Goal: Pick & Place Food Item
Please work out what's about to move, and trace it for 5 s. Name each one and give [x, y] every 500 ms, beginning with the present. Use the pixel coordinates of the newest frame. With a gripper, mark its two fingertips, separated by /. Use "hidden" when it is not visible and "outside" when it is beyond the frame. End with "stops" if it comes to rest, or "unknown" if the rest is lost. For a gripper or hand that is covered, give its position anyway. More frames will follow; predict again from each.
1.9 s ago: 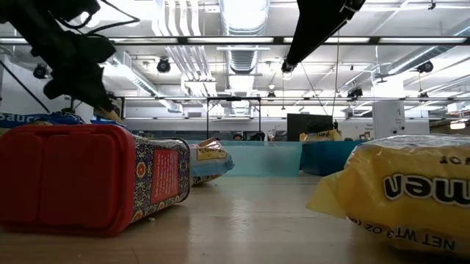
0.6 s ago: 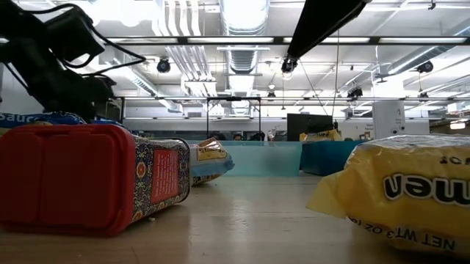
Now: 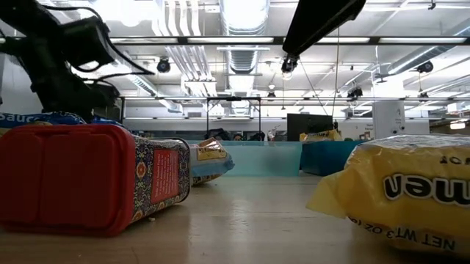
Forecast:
yellow ramen packet: [411, 192] [411, 192] [411, 192] [411, 192] [411, 192] [411, 192] [411, 192] [411, 191] [410, 191] [414, 187] [417, 180]
robot's left gripper: [87, 162]/[89, 162] [92, 166]/[93, 166] [92, 160]/[99, 160] [114, 138]/[123, 135] [159, 95]/[160, 77] [170, 79]/[168, 58] [169, 80]/[168, 59] [167, 83]/[166, 63] [167, 83]/[166, 63] [165, 86]/[163, 66] [164, 86]/[163, 67]
robot's right gripper: [288, 52]/[293, 55] [288, 51]/[293, 54] [287, 50]/[292, 54] [308, 59]/[315, 67] [424, 90]/[428, 93] outside outside outside outside outside outside

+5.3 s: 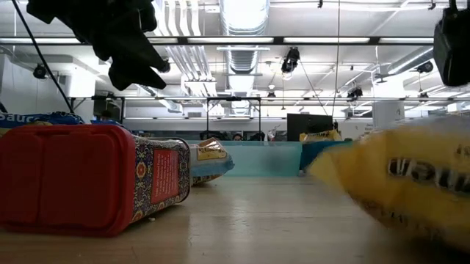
yellow ramen packet: [414, 179] [414, 160] [415, 141] [408, 114] [390, 76] [375, 59] [364, 75] [351, 100] [347, 125] [342, 141] [332, 150]
robot's right gripper: outside outside outside [457, 61]/[457, 61] [416, 36]/[416, 36] [369, 14]/[370, 15] [366, 48]/[366, 48] [349, 76]/[349, 76] [356, 110]/[356, 110] [341, 133]/[341, 133] [329, 139]/[329, 139]

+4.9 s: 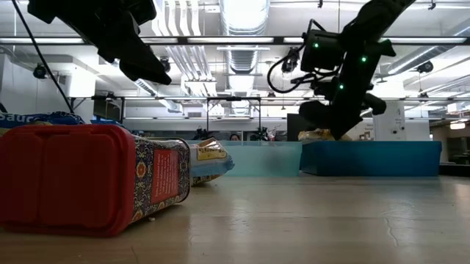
robot's left gripper: [170, 82]/[162, 70] [170, 82]/[162, 70] [169, 83]/[161, 71] [169, 83]/[161, 72] [163, 90]/[155, 80] [169, 82]/[165, 65] [162, 81]/[158, 57] stops
robot's right gripper: [331, 141]/[331, 141] [318, 138]/[327, 137] [322, 121]/[335, 119] [358, 90]/[358, 95] [456, 54]/[435, 72] outside outside outside outside outside outside

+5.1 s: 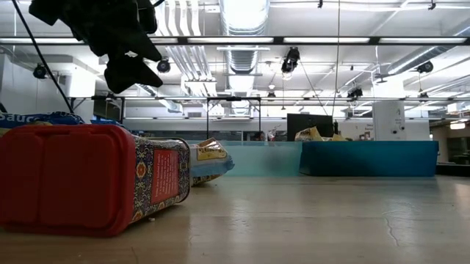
small brown spice jar: hidden hidden hidden [383, 78] [309, 59] [296, 62] [283, 64] [273, 58] [265, 53] [262, 52] [258, 56]
robot's left gripper: [160, 84]/[158, 59] [160, 84]/[158, 59] [173, 82]/[179, 53] [219, 70]/[229, 36] [247, 74]/[259, 37] [265, 65]/[278, 25] [263, 69]/[276, 30] [264, 67]/[276, 28] [262, 69]/[275, 30] [263, 66]/[272, 35] [260, 64]/[269, 34]
robot's right gripper: outside outside outside [379, 107]/[373, 101] [314, 84]/[316, 79] [301, 91]/[304, 85] [286, 89]/[290, 84] [272, 80]/[278, 76] [268, 76]/[274, 73] [266, 73]/[272, 69] [264, 72]/[272, 68]

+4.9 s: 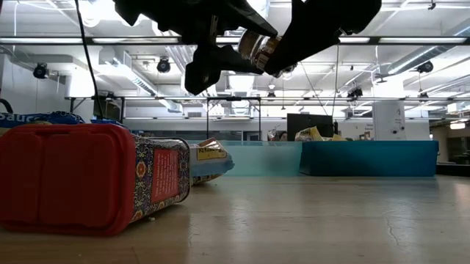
small brown spice jar: [262, 52] [242, 70] [213, 87] [209, 102] [206, 122] [210, 131] hidden hidden hidden hidden hidden
robot's left gripper: [263, 65]/[272, 34] [238, 81]/[246, 59] [210, 93]/[216, 82] [206, 99]/[211, 91] [203, 125]/[208, 124] [209, 134]/[216, 134] [201, 144]/[208, 144] [194, 152]/[200, 153] [194, 159]/[197, 160] [194, 160]/[198, 162] [200, 156]/[206, 157]
robot's right gripper: [266, 73]/[272, 69] [268, 77]/[281, 73] [275, 84]/[301, 94] [271, 81]/[302, 96] [271, 80]/[302, 97] [272, 124]/[304, 131] [253, 102]/[288, 115] [241, 89]/[276, 104] stops

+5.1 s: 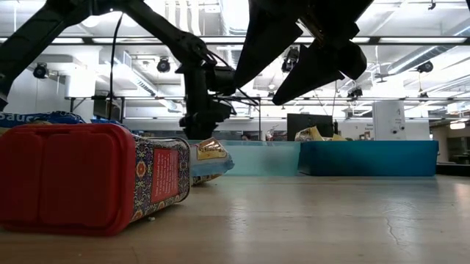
light blue and yellow snack bag: [200, 162] [200, 162] [200, 162] [200, 162] [200, 162] [200, 162] [200, 162] [204, 159] [208, 156] [224, 138] [275, 76]
robot's left gripper: [198, 154]/[204, 155] [193, 142]/[199, 144] [184, 104]/[188, 100] [160, 69]/[147, 55] [141, 51]/[135, 27] [131, 65]/[122, 46] [137, 56]/[125, 34] [134, 67]/[121, 44] [140, 60]/[126, 39] [142, 65]/[138, 44] [141, 70]/[140, 48]
robot's right gripper: [238, 87]/[274, 103] [239, 87]/[274, 103] [245, 93]/[282, 111] [258, 90]/[294, 112] [240, 102]/[276, 116] [228, 133]/[260, 140] [200, 127]/[230, 141] [188, 145]/[216, 159] [201, 150]/[203, 151] [222, 116]/[222, 116] [295, 55]/[295, 55]

